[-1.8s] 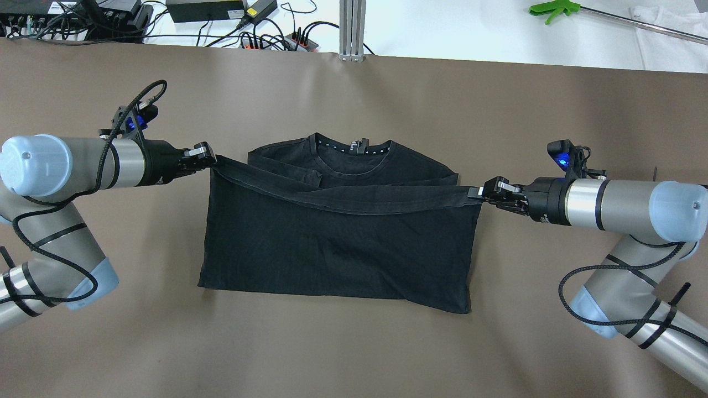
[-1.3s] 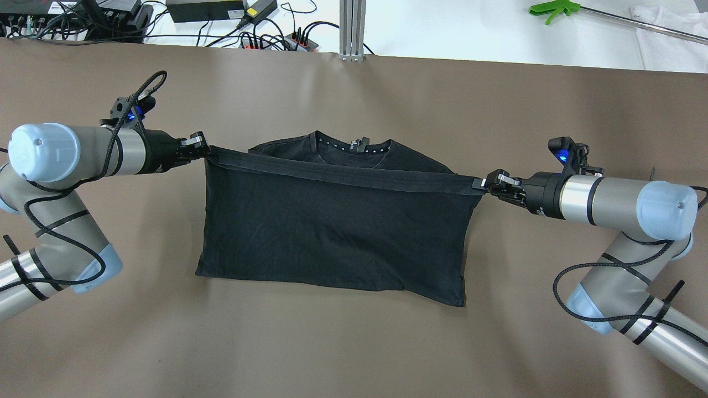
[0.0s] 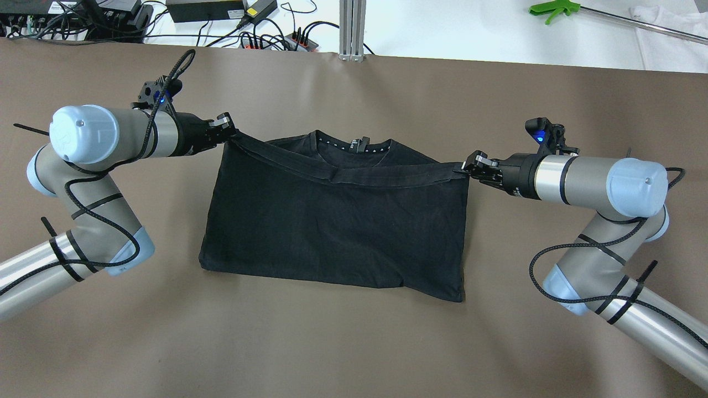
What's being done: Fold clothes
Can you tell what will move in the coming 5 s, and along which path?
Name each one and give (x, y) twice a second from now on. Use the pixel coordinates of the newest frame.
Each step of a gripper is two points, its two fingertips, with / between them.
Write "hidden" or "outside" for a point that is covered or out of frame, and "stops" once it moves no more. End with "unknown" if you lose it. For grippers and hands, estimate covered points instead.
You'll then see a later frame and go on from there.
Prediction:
robot's left gripper: (238, 135)/(239, 134) (239, 131)/(240, 130) (232, 123)/(233, 122) (229, 122)/(231, 121) (234, 122)/(235, 121) (226, 130)/(242, 119) (223, 133)/(251, 115) (225, 131)/(255, 112) (229, 132)/(261, 112) stops
robot's right gripper: (455, 167)/(455, 168) (463, 147)/(464, 148) (467, 140)/(468, 140) (468, 139)/(469, 140) (460, 137)/(461, 137) (452, 135)/(464, 144) (452, 137)/(477, 156) (462, 186)/(488, 203) (457, 244)/(484, 258) (444, 267)/(473, 280) (446, 278)/(457, 283)

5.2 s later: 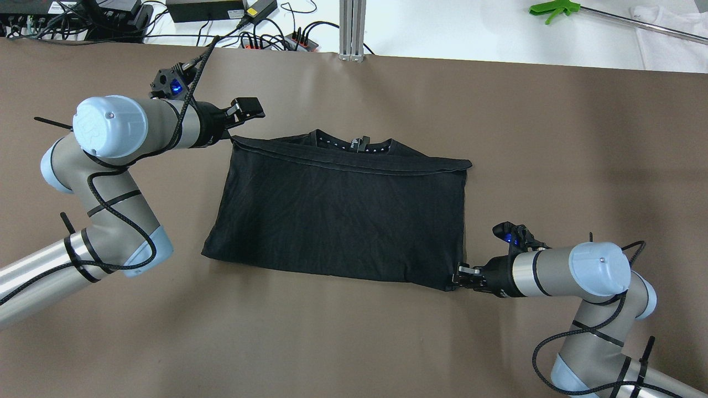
black T-shirt: (342, 211) (343, 227) (338, 259) (338, 277) stops
robot's left gripper: (230, 133)/(262, 113) (231, 132)/(262, 113) (231, 131)/(262, 112) (232, 134)/(263, 114) (241, 160)/(273, 142) (209, 196)/(242, 179) (186, 226)/(219, 211) (185, 246)/(217, 233) (194, 253)/(226, 241) (205, 254)/(229, 246) (221, 252)/(222, 252)
robot's right gripper: (449, 281)/(451, 282) (429, 317)/(430, 318) (396, 383)/(398, 384) outside (390, 328)/(422, 338) (408, 279)/(440, 290) (410, 267)/(442, 279) stops

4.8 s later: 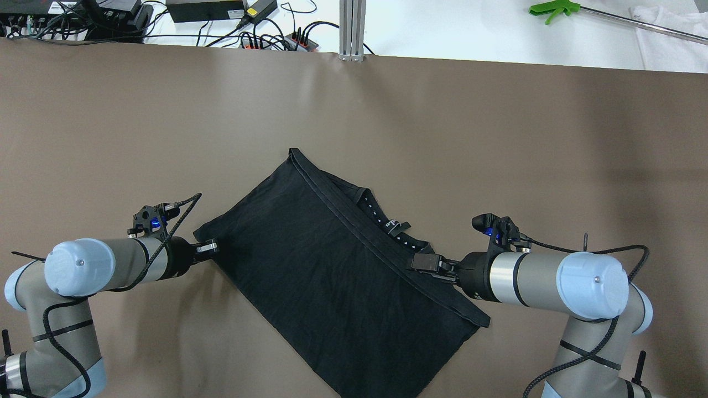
black T-shirt: (338, 277) (334, 271) (329, 264) (329, 248) (330, 231) stops
robot's left gripper: (214, 254)/(227, 249) (220, 244)/(221, 243) (224, 205)/(224, 205) (250, 158)/(250, 158) (283, 129)/(283, 129) (289, 121)/(290, 120) (276, 115)/(296, 106) (261, 106)/(294, 91) stops
robot's right gripper: (408, 265)/(441, 277) (407, 266)/(440, 278) (405, 271)/(438, 282) (402, 274)/(435, 285) (400, 277)/(433, 288) (401, 277)/(434, 287) (392, 264)/(426, 274) (384, 253)/(422, 256) (382, 275)/(422, 268) (375, 301)/(414, 290) (376, 309)/(414, 299)

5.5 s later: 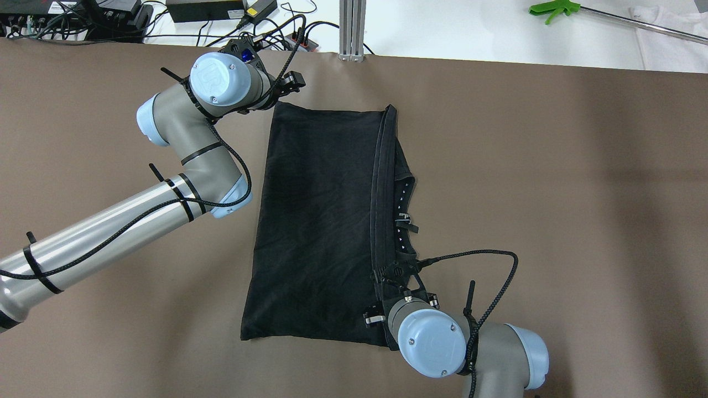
robot's left gripper: (263, 105)/(296, 89) (263, 104)/(296, 89) (263, 105)/(296, 89) (263, 105)/(296, 90) (264, 105)/(296, 89) (265, 104)/(298, 89) (265, 104)/(298, 88) (264, 100)/(297, 85) (253, 88)/(287, 76) (246, 82)/(281, 71) (246, 82)/(280, 71)
robot's right gripper: (376, 309)/(411, 299) (396, 293)/(402, 291) (413, 284)/(420, 283) (420, 289)/(429, 287) (395, 284)/(412, 281) (377, 258)/(399, 253) (362, 204)/(399, 200) (364, 156)/(400, 154) (365, 132)/(397, 131) (370, 132)/(394, 132) (380, 132)/(384, 132)

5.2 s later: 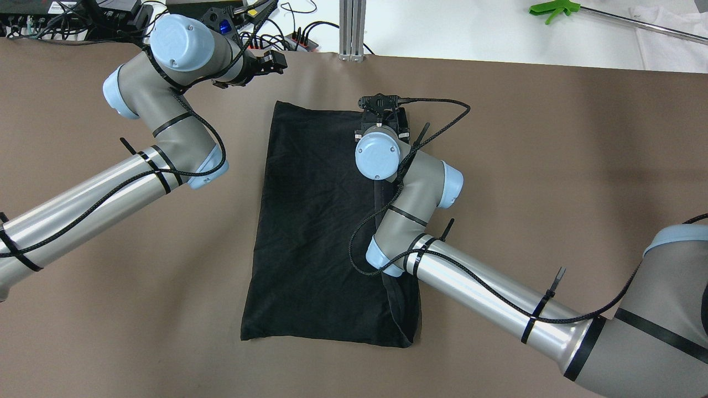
black T-shirt: (335, 227) (337, 222) (341, 218) (342, 217) (343, 217) (343, 217) (344, 216) (351, 213) stops
robot's right gripper: (382, 130)/(383, 130) (387, 123)/(387, 123) (410, 119)/(411, 119) (408, 118)/(414, 117) (394, 128)/(427, 125) (388, 152)/(422, 149) (399, 159)/(433, 155) (427, 158)/(460, 151) (436, 156)/(470, 149) (403, 160)/(439, 159) (398, 166)/(433, 164)

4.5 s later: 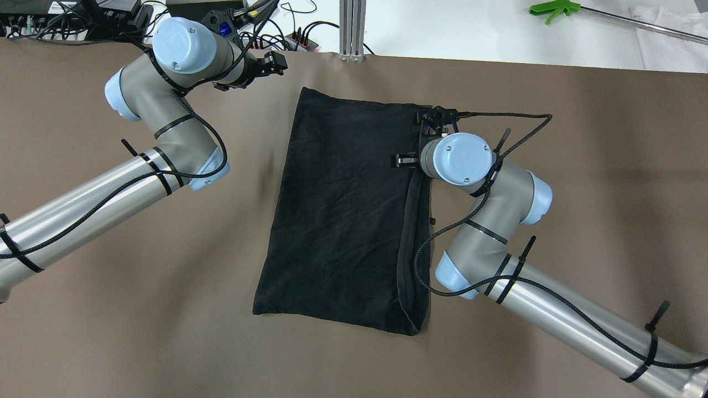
robot's right gripper: (402, 161)/(438, 159) (398, 166)/(433, 165) (405, 174)/(440, 172) (414, 181)/(449, 179) (428, 196)/(463, 192) (427, 195)/(463, 191) (397, 199)/(435, 205) (386, 251)/(418, 268) (391, 255)/(423, 267) (399, 253)/(430, 265) (389, 250)/(421, 262)

